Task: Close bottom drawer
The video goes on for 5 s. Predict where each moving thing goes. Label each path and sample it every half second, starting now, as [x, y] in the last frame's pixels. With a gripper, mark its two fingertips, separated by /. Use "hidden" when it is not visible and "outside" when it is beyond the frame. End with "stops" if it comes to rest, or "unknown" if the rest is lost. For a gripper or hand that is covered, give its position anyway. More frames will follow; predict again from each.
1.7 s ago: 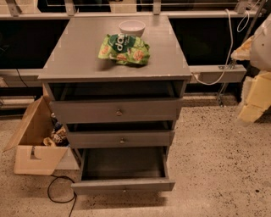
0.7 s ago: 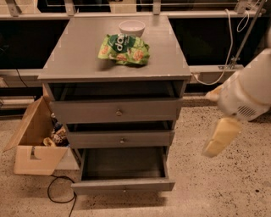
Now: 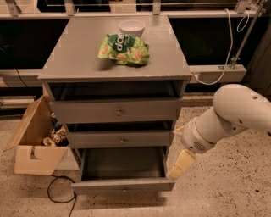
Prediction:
robot gripper with yellow fingers: [174, 132]/[170, 178] [173, 136]/[168, 180] [175, 153]/[169, 194] [173, 172]/[169, 210] [165, 184]/[164, 215] [164, 186]/[165, 215] [161, 190]/[165, 215] [156, 195]/[163, 215] [152, 197]/[157, 208] [150, 193]/[150, 195] [147, 186]/[147, 189]

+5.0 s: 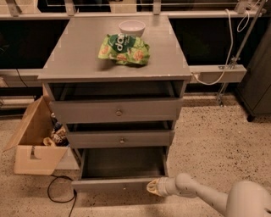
grey wooden drawer with knob: [123, 168] [123, 166] [123, 165] [123, 165] [123, 164] [123, 163] [123, 162] [123, 160] [123, 159] [123, 157] [123, 155]
robot gripper with yellow fingers: [147, 186]/[147, 189] [146, 182]/[146, 185] [145, 180]/[146, 183] [146, 179]/[147, 182] [147, 178]/[147, 181] [148, 176]/[148, 179] [145, 173]/[146, 176] [143, 170]/[144, 173] [144, 167]/[144, 169] [144, 163]/[144, 165] [144, 158]/[144, 161]

